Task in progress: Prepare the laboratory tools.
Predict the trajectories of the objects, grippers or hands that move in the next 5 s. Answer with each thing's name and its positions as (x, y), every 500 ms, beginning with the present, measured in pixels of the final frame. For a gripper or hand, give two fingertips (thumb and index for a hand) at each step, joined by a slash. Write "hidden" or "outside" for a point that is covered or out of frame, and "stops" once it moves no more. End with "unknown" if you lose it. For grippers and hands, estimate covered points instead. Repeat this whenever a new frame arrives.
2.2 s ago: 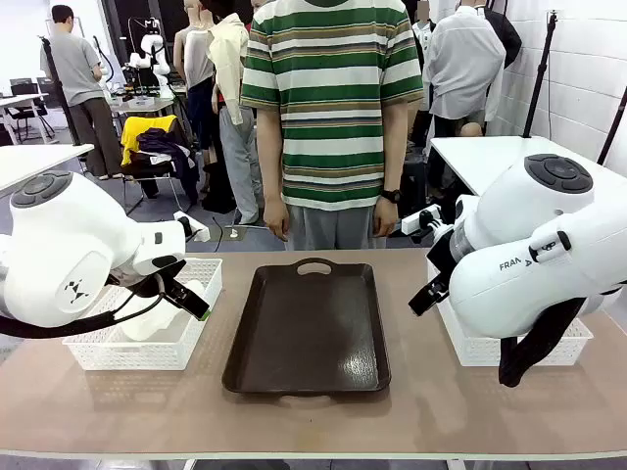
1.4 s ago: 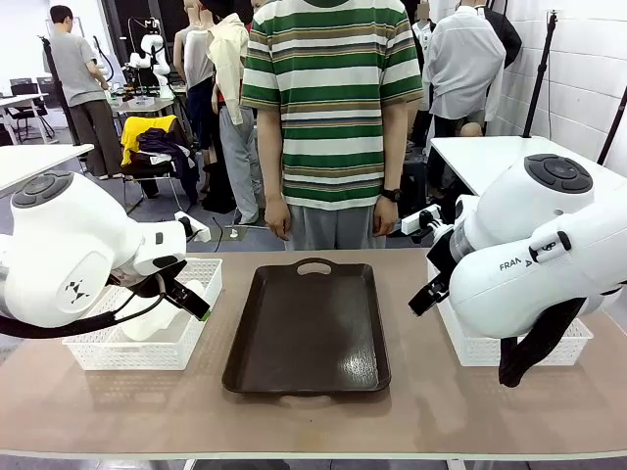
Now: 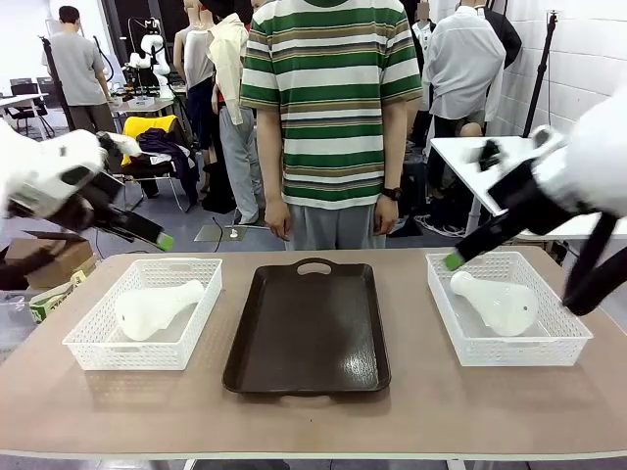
hand on the left: (288, 234)/(289, 241) (288, 234)/(289, 241) (287, 234)/(288, 241) (287, 234)/(288, 241) (286, 234)/(287, 241) (285, 234)/(286, 241) (284, 233)/(284, 240) (272, 234)/(273, 241) (258, 235)/(258, 242) (260, 234)/(261, 241) (274, 232)/(275, 240)
hand on the right: (377, 228)/(376, 236) (377, 228)/(376, 236) (377, 228)/(376, 236) (377, 228)/(376, 236) (377, 228)/(376, 236) (376, 224)/(376, 234) (404, 179)/(421, 193) (412, 180)/(435, 195) (412, 195)/(438, 210) (414, 201)/(440, 215) (416, 201)/(441, 215)
robot's left gripper: (169, 245)/(138, 236) (104, 223)/(84, 228) (43, 273)/(37, 286) (47, 277)/(45, 292) stops
robot's right gripper: (479, 251)/(450, 266) (564, 227)/(535, 225) (597, 229)/(578, 214) (589, 257)/(574, 240) (583, 260)/(569, 243) (588, 262)/(572, 246) (588, 263)/(572, 246) (588, 263)/(572, 246) (588, 263)/(572, 246) (587, 263)/(572, 246) (590, 252)/(570, 241)

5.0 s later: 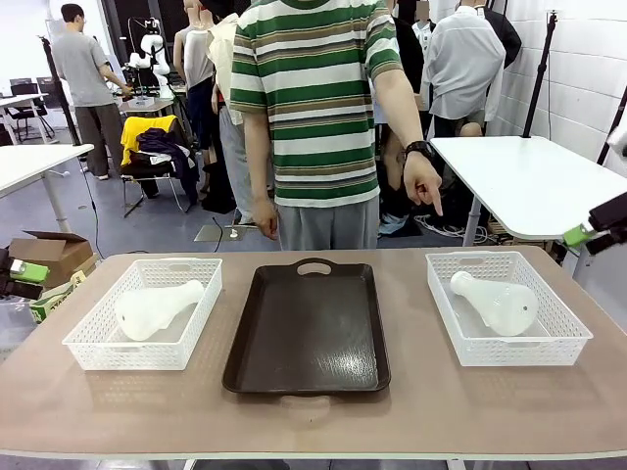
hand on the left: (274, 232)/(275, 240) (282, 230)/(283, 237) (284, 229)/(285, 237) (285, 230)/(286, 238) stops
hand on the right: (416, 201)/(441, 215) (422, 200)/(446, 214) (410, 208)/(426, 221) (385, 224)/(385, 233) stops
robot's right gripper: (590, 252)/(570, 241) (540, 205)/(507, 219) (519, 244)/(488, 263) (506, 260)/(475, 275) (497, 272)/(469, 285) (485, 276)/(459, 289) (480, 275)/(454, 288) (481, 278)/(458, 291) (474, 288)/(460, 295) stops

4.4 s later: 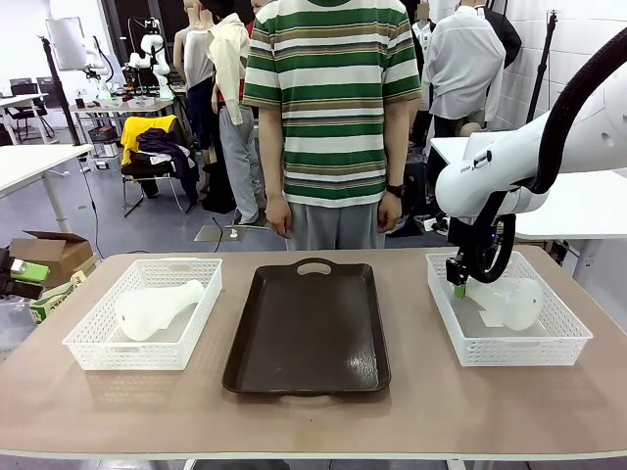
translucent white conical flask: (505, 301) (505, 301) (505, 301) (505, 301) (505, 301) (505, 301) (505, 301) (505, 301) (507, 286) (491, 245) (419, 244)
hand on the left: (289, 231)/(290, 238) (289, 232)/(290, 238) (290, 232)/(291, 239) (291, 227)/(292, 237) (281, 213)/(276, 226) (272, 215)/(265, 233) (269, 217)/(262, 239) (268, 217)/(262, 238) (272, 215)/(264, 234) (275, 216)/(267, 234) (274, 209)/(264, 221)
hand on the right: (380, 225)/(379, 233) (381, 225)/(380, 233) (381, 225)/(380, 233) (380, 225)/(379, 233) (376, 224)/(375, 232) (369, 221)/(369, 229) (366, 219)/(367, 228) (366, 219)/(367, 228) (373, 222)/(372, 230) (379, 223)/(378, 231) (380, 224)/(379, 232)
robot's right gripper: (475, 288)/(461, 295) (475, 288)/(461, 295) (475, 288)/(461, 295) (475, 288)/(461, 295) (475, 288)/(461, 295) (475, 288)/(461, 295) (475, 288)/(461, 295) (475, 288)/(461, 295) (479, 273)/(464, 280) (464, 224)/(447, 232) (379, 230)/(364, 242)

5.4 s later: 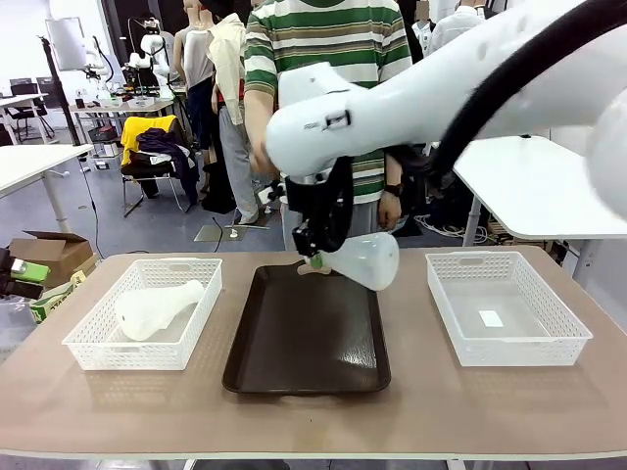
translucent white conical flask: (359, 259) (331, 271) stops
hand on the left: (270, 177)/(258, 168) (251, 137)/(236, 116) (251, 129)/(242, 102) (249, 133)/(239, 108) (247, 137)/(236, 115) (248, 139)/(234, 121) (250, 141)/(231, 128) (247, 135)/(225, 131) (239, 171)/(218, 164) (260, 163)/(248, 163) (259, 181)/(248, 192)
hand on the right: (380, 224)/(379, 232) (377, 222)/(375, 230) (365, 220)/(364, 229) (364, 220)/(364, 229) (365, 221)/(365, 229) (372, 222)/(371, 231) (379, 224)/(378, 232) stops
robot's right gripper: (332, 254)/(320, 266) (307, 271)/(294, 282) stops

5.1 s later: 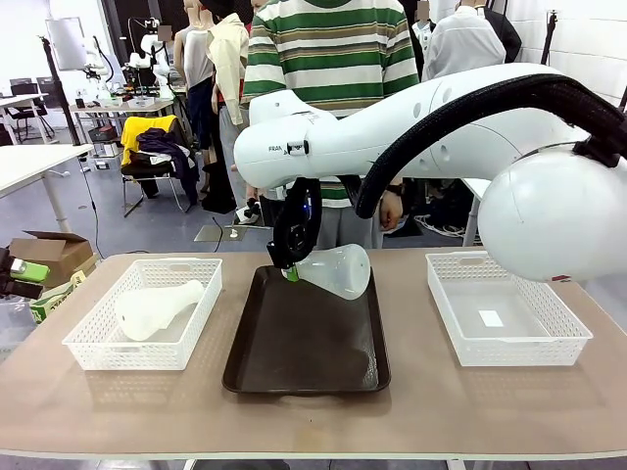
translucent white conical flask: (331, 270) (331, 270) (331, 270) (331, 270) (326, 263) (314, 249) (301, 246) (292, 246) (294, 249) (298, 251) (308, 262)
hand on the left: (258, 186)/(247, 199) (275, 178)/(269, 191) (278, 172)/(276, 185) (279, 169)/(277, 182) (281, 158)/(276, 164) (278, 142)/(270, 137) (277, 162)/(267, 161) (280, 206)/(272, 217) (282, 228)/(282, 237) (285, 231)/(286, 239) (287, 232)/(288, 239)
hand on the right: (382, 223)/(381, 231) (374, 223)/(372, 231) (365, 225)/(364, 233) (367, 224)/(366, 232) (374, 224)/(373, 231) (379, 225)/(378, 232) stops
robot's right gripper: (307, 269)/(294, 280) (307, 269)/(294, 280) (307, 269)/(294, 280) (307, 269)/(294, 280) (305, 268)/(293, 279) (276, 233)/(270, 242) (266, 239)/(268, 248) (260, 220)/(266, 232) (263, 222)/(270, 235) (275, 220)/(280, 232) (291, 233)/(296, 245)

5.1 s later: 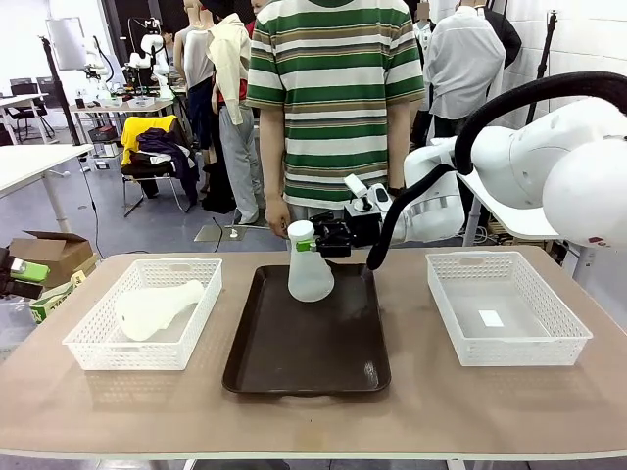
robot's right gripper: (292, 234)/(296, 246) (293, 236)/(297, 248) (292, 235)/(297, 247) (298, 241)/(305, 259) (298, 250)/(304, 268) (297, 251)/(304, 268) (297, 250)/(304, 267) (297, 250)/(304, 267) (297, 250)/(304, 267) (340, 209)/(346, 228) (434, 166)/(434, 189)

